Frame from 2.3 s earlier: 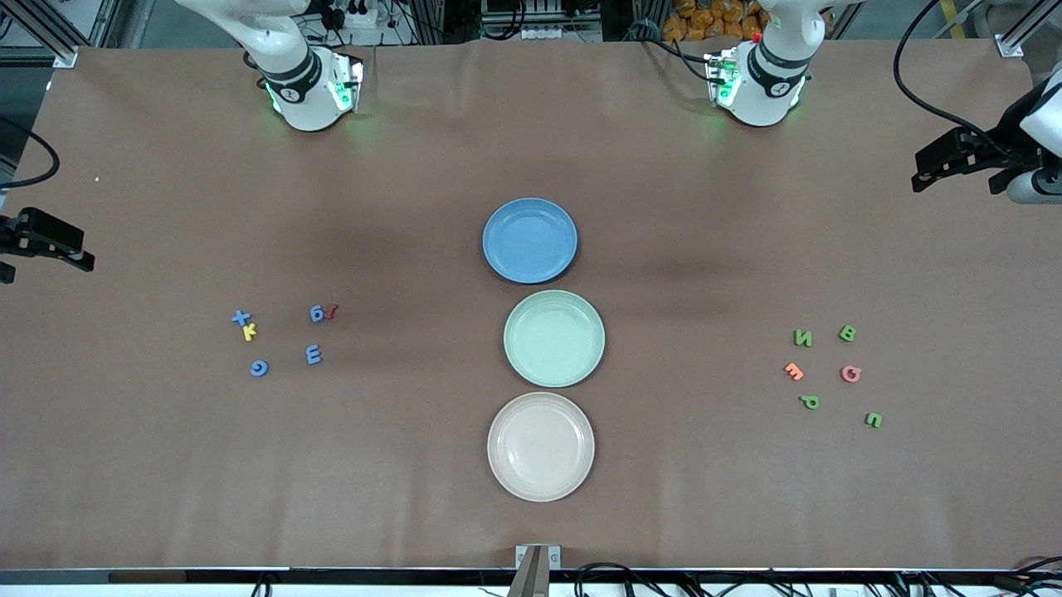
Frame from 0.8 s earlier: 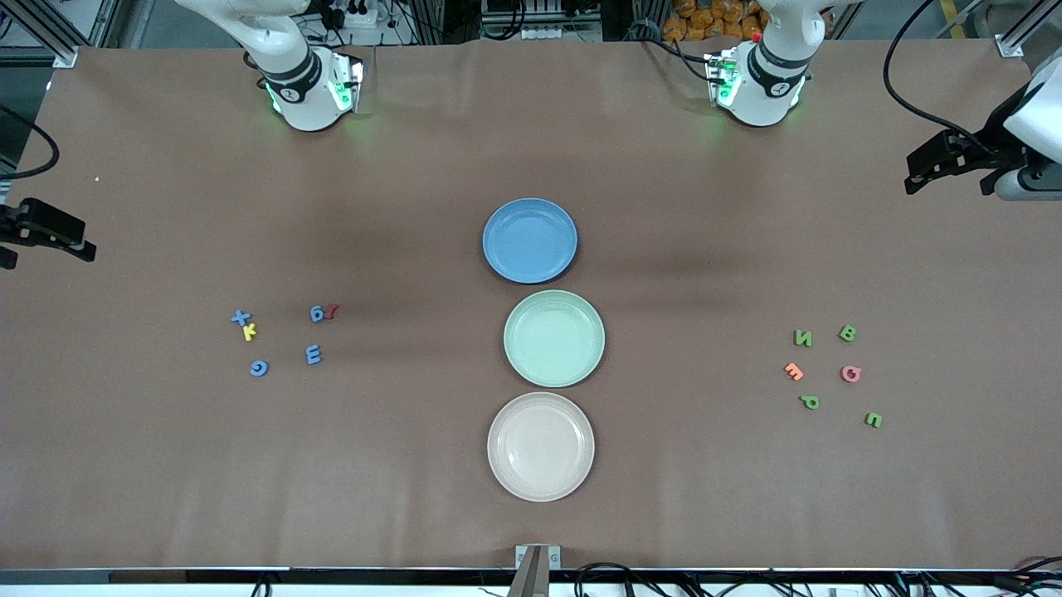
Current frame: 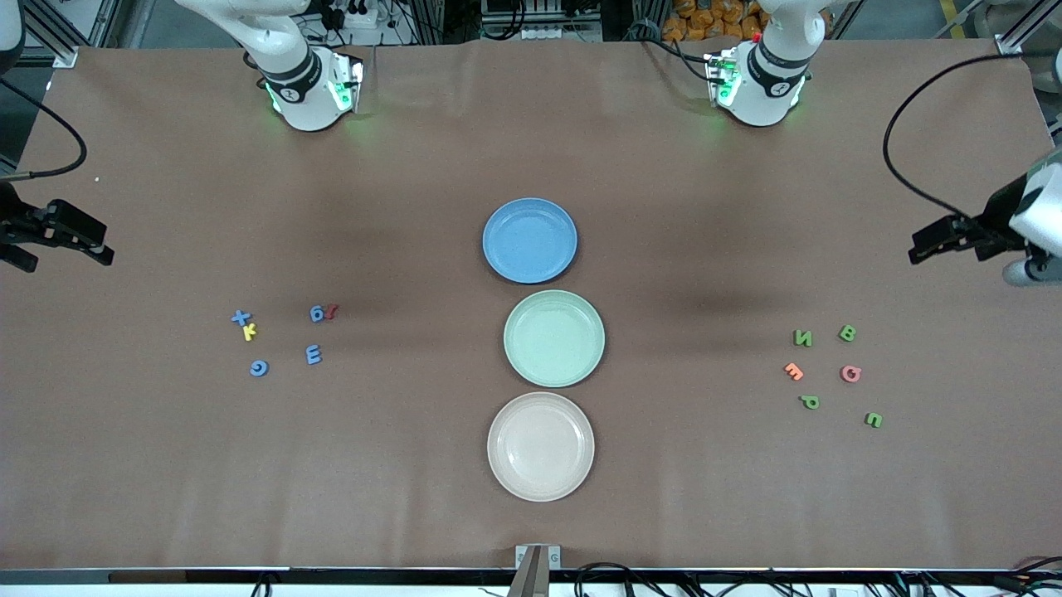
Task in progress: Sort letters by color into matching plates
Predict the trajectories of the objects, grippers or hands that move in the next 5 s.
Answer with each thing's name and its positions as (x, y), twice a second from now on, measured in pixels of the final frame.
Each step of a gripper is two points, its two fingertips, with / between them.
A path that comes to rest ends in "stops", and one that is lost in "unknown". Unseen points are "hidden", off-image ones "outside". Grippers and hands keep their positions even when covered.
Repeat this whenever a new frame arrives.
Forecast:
robot's left gripper: (912, 259)/(973, 255) (882, 320)/(935, 314) (890, 336)/(943, 329) (900, 334)/(952, 321) (879, 320)/(926, 294) (912, 334)/(935, 289) (922, 386)/(917, 336) (849, 394)/(849, 347) (831, 406)/(829, 361) (831, 423)/(827, 377) (818, 421)/(815, 377)

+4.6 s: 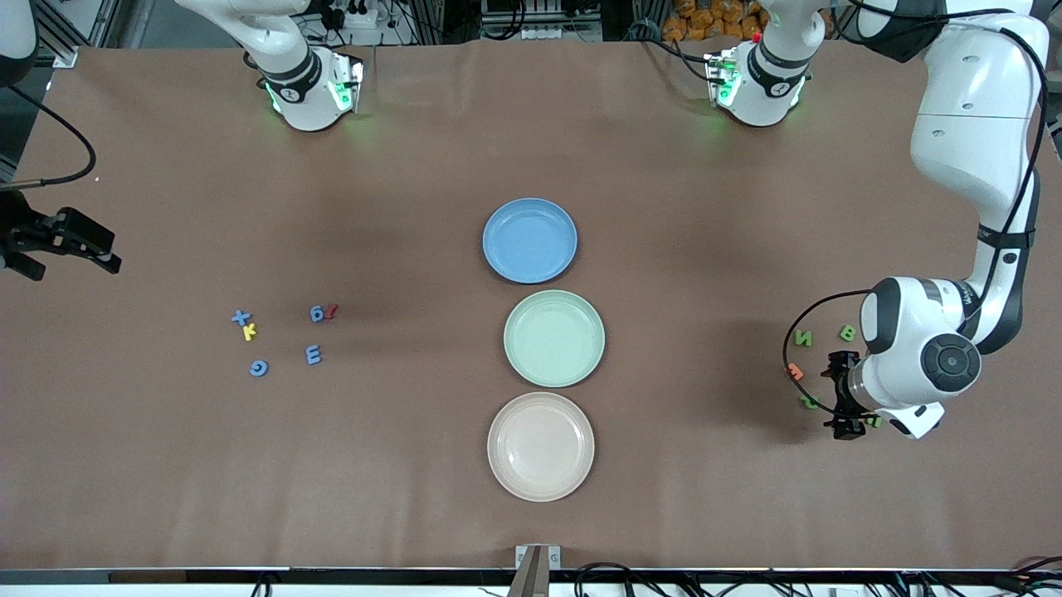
green letter P: (810, 401) (810, 401) (810, 401) (810, 401) (808, 405) (790, 410) (751, 410) (643, 394) (556, 363) (539, 339) (544, 332)
robot's left gripper: (830, 423)/(825, 378) (815, 422)/(812, 378) (810, 428)/(807, 384) (809, 427)/(806, 388) (810, 417)/(808, 404) (804, 422)/(804, 409) (748, 425)/(748, 412) (637, 412)/(638, 398) (543, 375)/(547, 363) (530, 349)/(534, 338) (541, 339)/(548, 318)
robot's right gripper: (46, 274)/(116, 268) (48, 273)/(117, 266) (49, 272)/(118, 265) (45, 271)/(114, 266) (44, 272)/(112, 266) (43, 271)/(111, 266) (38, 271)/(107, 267) (26, 271)/(90, 271) (29, 272)/(93, 271) (28, 282)/(94, 279) (32, 283)/(98, 280)

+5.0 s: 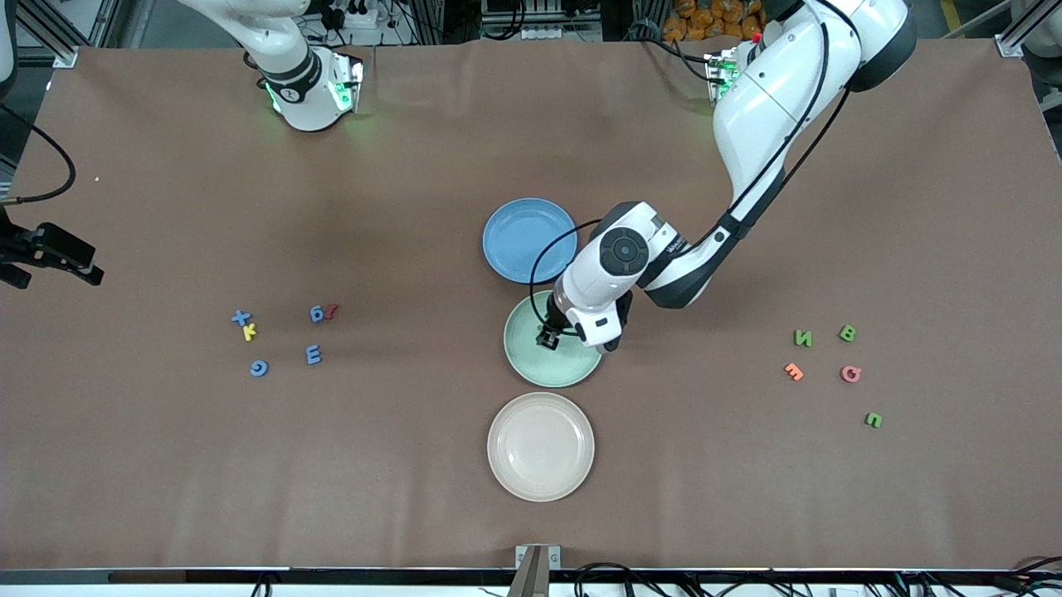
robot's left gripper: (541, 339)/(548, 318) (594, 358)/(605, 316) (677, 371)/(697, 330) (753, 378)/(780, 342) (784, 359)/(819, 330) (775, 342)/(813, 317) (772, 329)/(817, 318) (796, 321)/(844, 324) (783, 328)/(828, 333) stops
robot's right gripper: (32, 283)/(98, 280) (63, 296)/(125, 293) (136, 321)/(191, 319) (158, 340)/(210, 338) (173, 322)/(223, 319) (186, 304)/(233, 292) (198, 308)/(239, 282) (202, 316)/(238, 285) (209, 319)/(236, 293) (222, 320)/(243, 300) (227, 321)/(244, 302)

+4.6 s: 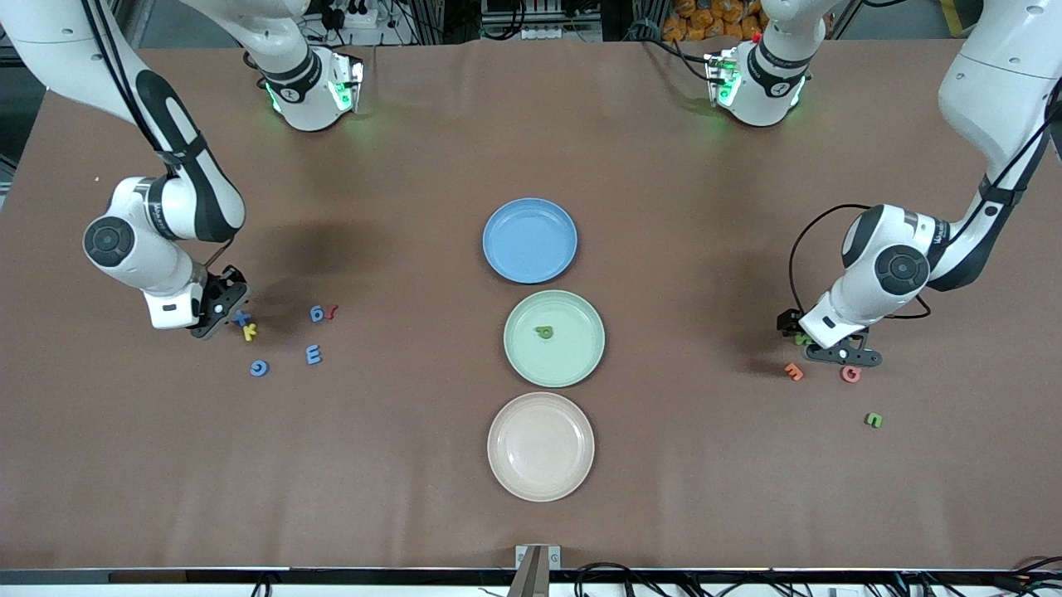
green letter N: (803, 338) (808, 340) (812, 342) (800, 346) (764, 353) (723, 357) (659, 349) (611, 337) (587, 332) (580, 330) (579, 330)
blue letter X: (241, 317) (241, 317) (241, 317) (239, 317) (234, 318) (237, 317) (273, 308) hidden hidden hidden hidden
robot's left gripper: (787, 333)/(831, 338) (788, 335)/(829, 340) (806, 343)/(824, 343) (795, 350)/(810, 349) (764, 361)/(779, 358) (708, 367)/(721, 361) (643, 356)/(656, 349) (600, 342)/(613, 334) (580, 331)/(594, 322) (589, 344)/(623, 318) (661, 376)/(691, 345)
robot's right gripper: (224, 320)/(242, 300) (228, 322)/(244, 303) (230, 323)/(244, 307) (232, 323)/(244, 309) (230, 323)/(239, 313) (224, 318)/(233, 307) (265, 311)/(274, 300) (319, 277)/(329, 267) (394, 242)/(404, 232) (462, 219)/(473, 211) (510, 216)/(522, 212)

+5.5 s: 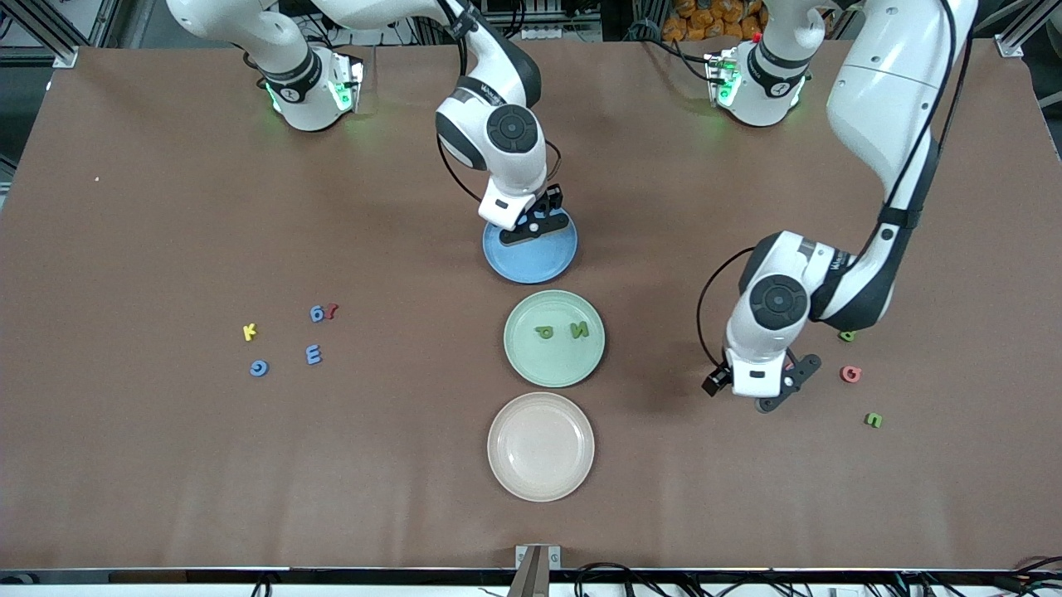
robot's left gripper: (718, 386)/(750, 356) (765, 379)/(806, 358) (827, 374)/(875, 363) (846, 380)/(889, 368) (880, 394)/(910, 364) (899, 409)/(920, 373) (896, 423)/(911, 384) (884, 432)/(898, 393) (872, 439)/(885, 400) (868, 440)/(881, 402) (870, 437)/(880, 407)
robot's right gripper: (511, 223)/(543, 214) (467, 244)/(511, 229) (353, 307)/(392, 276) (314, 337)/(337, 300) (307, 338)/(319, 304) (293, 341)/(296, 308) (298, 330)/(300, 298) (304, 326)/(306, 297) (310, 328)/(313, 300) stops

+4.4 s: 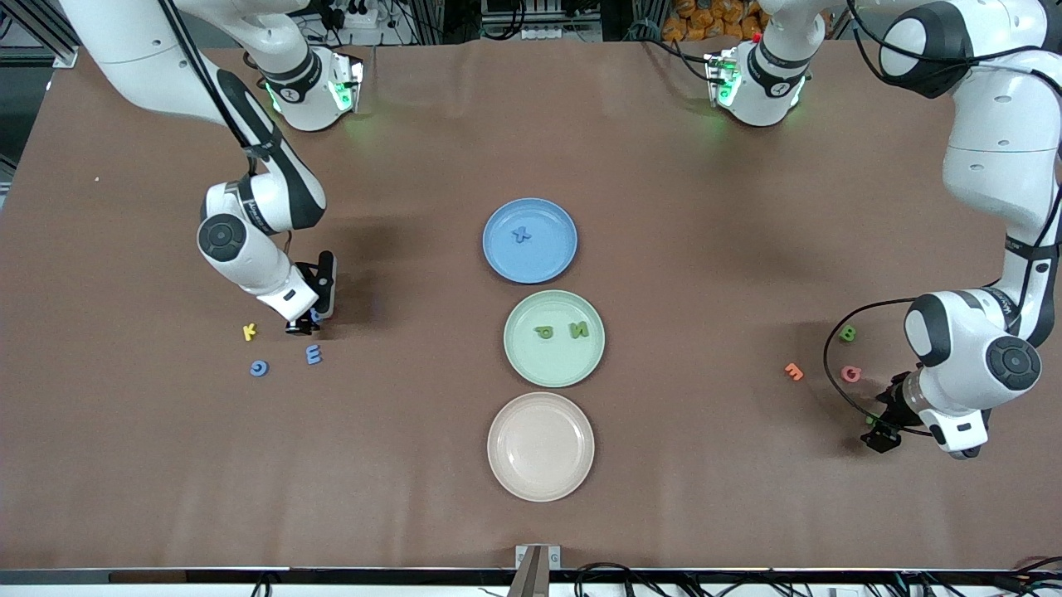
green letter U: (873, 420) (873, 421) (873, 423) (873, 423) (867, 424) (834, 412) (799, 397) (772, 388) (745, 383) hidden hidden
blue letter G: (317, 313) hidden hidden hidden hidden hidden hidden (522, 219) stops
robot's left gripper: (868, 440)/(881, 402) (869, 438)/(880, 406) (875, 432)/(879, 421) (875, 433)/(879, 421) (867, 435)/(872, 424) (824, 424)/(831, 413) (806, 402)/(815, 390) (770, 394)/(780, 384) (731, 385)/(741, 375) (681, 364)/(692, 354) (647, 333)/(659, 324)
robot's right gripper: (314, 328)/(316, 301) (316, 323)/(317, 307) (306, 322)/(307, 305) (337, 306)/(339, 288) (426, 261)/(431, 244) (490, 209)/(499, 195) (512, 209)/(523, 196) (505, 226)/(528, 202) (425, 243)/(464, 219) (326, 294)/(369, 271) (298, 322)/(341, 304)

